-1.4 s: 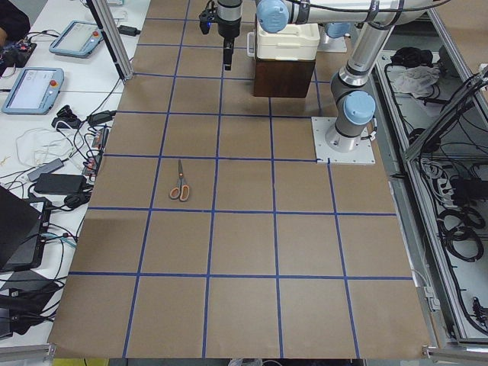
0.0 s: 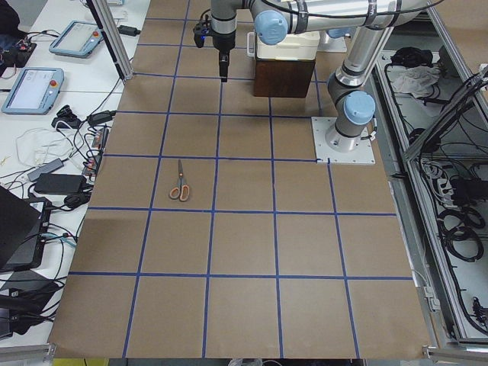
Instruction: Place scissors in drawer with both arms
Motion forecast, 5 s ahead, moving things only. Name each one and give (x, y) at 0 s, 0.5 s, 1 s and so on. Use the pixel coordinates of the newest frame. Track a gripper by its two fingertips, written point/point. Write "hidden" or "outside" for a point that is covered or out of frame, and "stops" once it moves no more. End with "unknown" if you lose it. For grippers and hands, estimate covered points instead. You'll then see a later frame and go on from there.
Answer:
robot's left gripper: (225, 81)/(226, 65) (213, 100)/(219, 84) (197, 131)/(213, 117) (185, 145)/(206, 137) (178, 160)/(201, 157) (173, 172)/(195, 170) (170, 177)/(191, 176) (172, 180)/(192, 178) (173, 180)/(193, 179) (174, 181)/(193, 180) (175, 182)/(186, 182)
robot's right gripper: (222, 0)/outside (224, 11)/(217, 1) (229, 23)/(217, 16) (231, 31)/(218, 26) (234, 37)/(219, 35) (240, 42)/(224, 42) (249, 45)/(232, 49) stops

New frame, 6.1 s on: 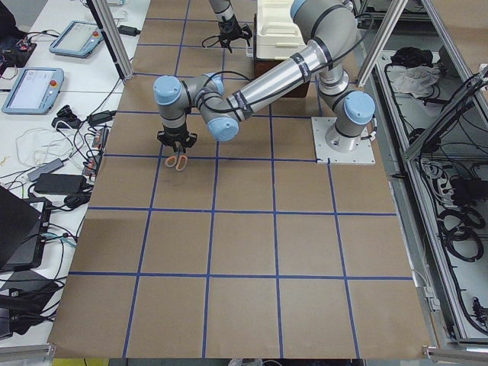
orange-handled scissors: (178, 155) (181, 152) (185, 149) stops
wooden drawer with white handle: (273, 50) (269, 50) (265, 50) (261, 50) (257, 50) (251, 50) (245, 50) (239, 50) (237, 50) stops
robot's left gripper: (177, 153)/(184, 154) (182, 145)/(190, 145) (185, 144)/(193, 144) stops
robot's right gripper: (249, 48)/(233, 54) (246, 49)/(230, 55) (242, 49)/(226, 54) (236, 49)/(220, 54) (232, 50)/(215, 54) (227, 50)/(210, 54) (221, 51)/(204, 54) (217, 52)/(200, 54) (214, 52)/(197, 55) stops

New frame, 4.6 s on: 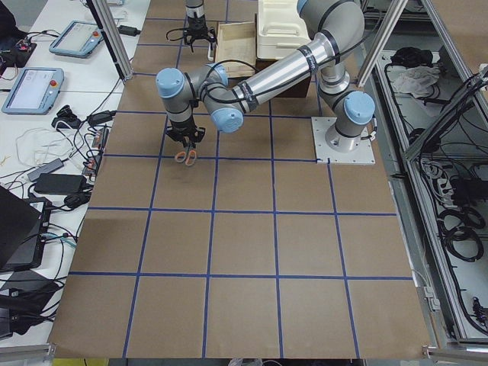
orange-handled scissors: (187, 149) (187, 149) (187, 141) (188, 132) (195, 105) (203, 76) (212, 57) (221, 53) (231, 48) (235, 48) (237, 52)
robot's left gripper: (187, 146)/(195, 147) (187, 146)/(195, 147) (188, 145)/(195, 145) (187, 127)/(195, 127) (190, 100)/(197, 100) (197, 75)/(204, 75) (212, 57)/(219, 58) (225, 49)/(231, 50) (233, 45)/(239, 45) (236, 49)/(242, 50) (236, 52)/(244, 52)
robot's right gripper: (212, 52)/(195, 54) (212, 50)/(194, 51) (213, 40)/(195, 39) (218, 19)/(201, 15) outside outside outside stops

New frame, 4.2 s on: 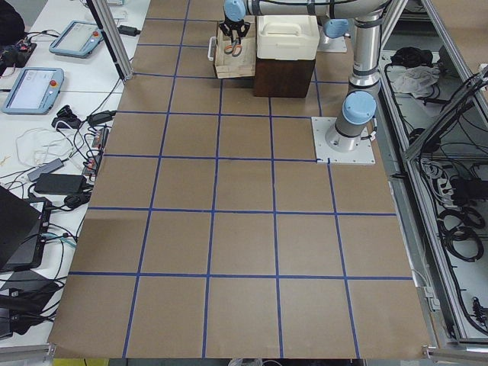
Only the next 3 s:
orange-handled scissors: (234, 46) (236, 50) (237, 54) (239, 58) stops
robot's left gripper: (234, 45)/(240, 45) (237, 52)/(243, 52) (233, 51)/(244, 51) (220, 46)/(234, 42) (208, 51)/(218, 39) (209, 65)/(212, 49) (219, 68)/(220, 54)

